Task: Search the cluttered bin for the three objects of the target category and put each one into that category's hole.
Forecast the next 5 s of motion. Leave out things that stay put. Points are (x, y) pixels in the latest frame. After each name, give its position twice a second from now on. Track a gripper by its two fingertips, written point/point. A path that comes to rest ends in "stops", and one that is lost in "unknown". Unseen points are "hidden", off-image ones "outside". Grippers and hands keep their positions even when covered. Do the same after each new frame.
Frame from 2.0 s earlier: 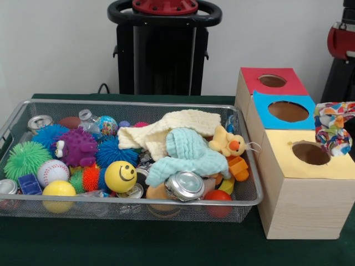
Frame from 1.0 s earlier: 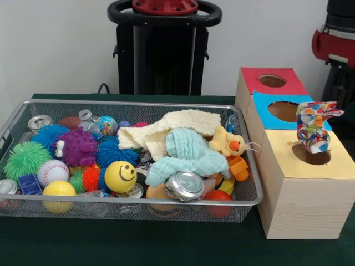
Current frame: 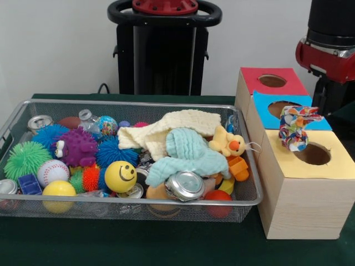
gripper: (313, 111)/(313, 111) (316, 110)/(315, 109) (338, 113)/(318, 103) (354, 106)/(333, 97) outside/(334, 86) (340, 87)/(324, 80) (322, 80)/(322, 80) (308, 77)/(308, 77) (294, 79)/(294, 79) (278, 87)/(278, 87) (273, 98)/(273, 98)

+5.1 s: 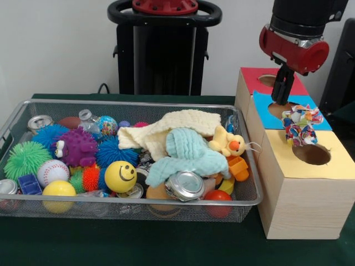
gripper: (272, 99)/(272, 99) (276, 100)/(276, 100) (279, 102)/(279, 102) (276, 107)/(276, 107) (278, 114)/(278, 114) (297, 119)/(297, 119) (309, 122)/(309, 122) (310, 119)/(310, 119) (303, 105)/(303, 105) (296, 98)/(296, 98) (288, 98)/(288, 98)

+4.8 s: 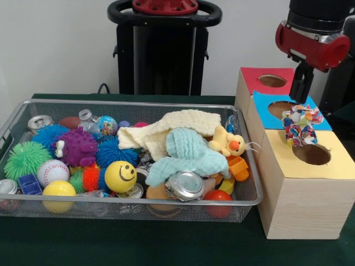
multicolored patterned cloth: (301, 125) (301, 125) (300, 127) (297, 132) (295, 137) (297, 139) (302, 145) (307, 150) (310, 153) stops
gripper: (291, 98)/(291, 98) (286, 99)/(286, 99) (293, 103)/(293, 103) (287, 120)/(287, 120) (284, 129)/(284, 129) (285, 129)/(285, 129) (291, 135)/(291, 135) (297, 144)/(297, 144) (300, 147)/(300, 147) (299, 155)/(299, 155) (296, 161)/(296, 161)

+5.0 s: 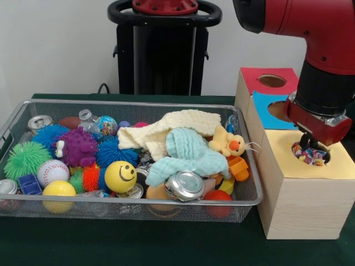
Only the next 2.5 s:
gripper: (295, 162)/(295, 162) (300, 157)/(300, 157) (312, 135)/(312, 135) (328, 109)/(328, 109) (330, 104)/(330, 104) (322, 112)/(322, 112)

